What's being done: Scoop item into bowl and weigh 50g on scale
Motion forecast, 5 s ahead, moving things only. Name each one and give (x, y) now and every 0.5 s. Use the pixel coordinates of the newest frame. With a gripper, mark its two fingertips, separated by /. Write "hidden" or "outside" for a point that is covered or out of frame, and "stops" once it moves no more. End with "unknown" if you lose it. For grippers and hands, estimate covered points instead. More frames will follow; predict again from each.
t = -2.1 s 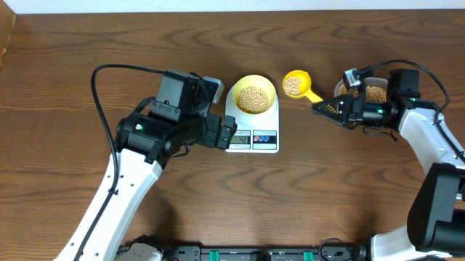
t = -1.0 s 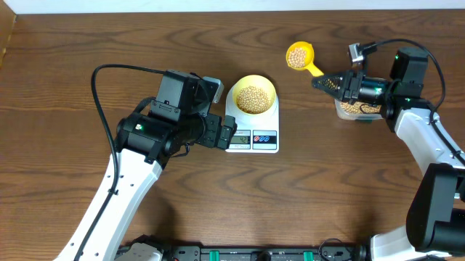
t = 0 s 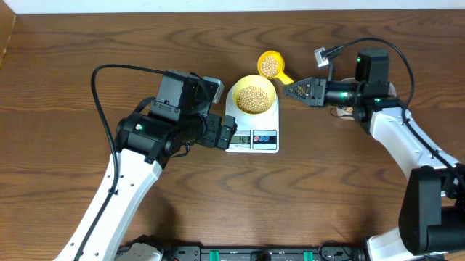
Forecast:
yellow scoop: (275, 69) (270, 74) (266, 81) (263, 88) stops
robot's right gripper: (284, 89)/(284, 89) (280, 95)/(280, 95) (276, 100)/(276, 100) (273, 104)/(273, 104) (271, 106)/(271, 106) (273, 105)/(273, 105) stops

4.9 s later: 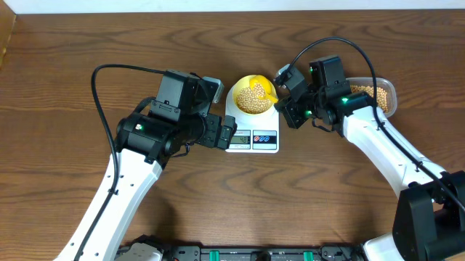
yellow scoop: (264, 89) (264, 89) (265, 89) (264, 89) (262, 90) (265, 85) (277, 71) (288, 58) (320, 72) (352, 86) (378, 97)
robot's right gripper: (276, 106)/(276, 106) (277, 105)/(277, 105) (278, 105)/(278, 105) (277, 105)/(277, 105) (274, 106)/(274, 106) (273, 105)/(273, 105) (274, 95)/(274, 95) (295, 79)/(295, 79) (322, 87)/(322, 87) (358, 95)/(358, 95) (374, 110)/(374, 110)

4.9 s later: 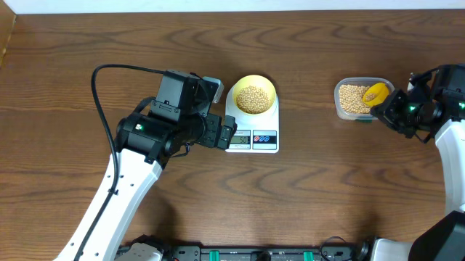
yellow scoop: (377, 97) (381, 98) (380, 98) (376, 100) (371, 100) (369, 105) stops
robot's right gripper: (373, 109)/(373, 109) (382, 113)/(382, 113) (380, 115)/(380, 115) (376, 113)/(376, 113) (364, 110)/(373, 115) (357, 102)/(384, 117) (368, 92)/(398, 107) (387, 111)/(426, 126) (393, 155)/(441, 169) (382, 168)/(430, 177) (371, 167)/(422, 163)

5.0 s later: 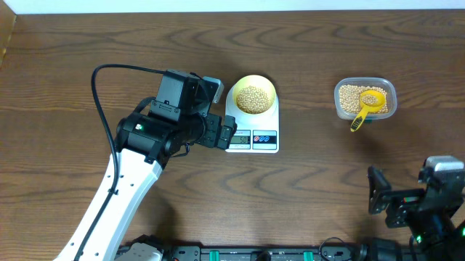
robot's right gripper: (371, 167)/(422, 163) (355, 154)/(403, 145) (343, 148)/(388, 137) (344, 143)/(388, 136) (349, 146)/(392, 144) stops

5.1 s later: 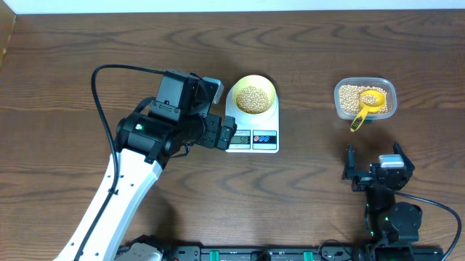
robot's left gripper: (200, 119)/(235, 129) (196, 106)/(232, 116) (153, 98)/(194, 107) (124, 121)/(167, 124) (116, 138)/(159, 137) (120, 139)/(161, 138) (121, 142)/(161, 141) (124, 150)/(161, 145) (122, 151)/(159, 145) (126, 149)/(165, 146) (128, 150)/(164, 145)

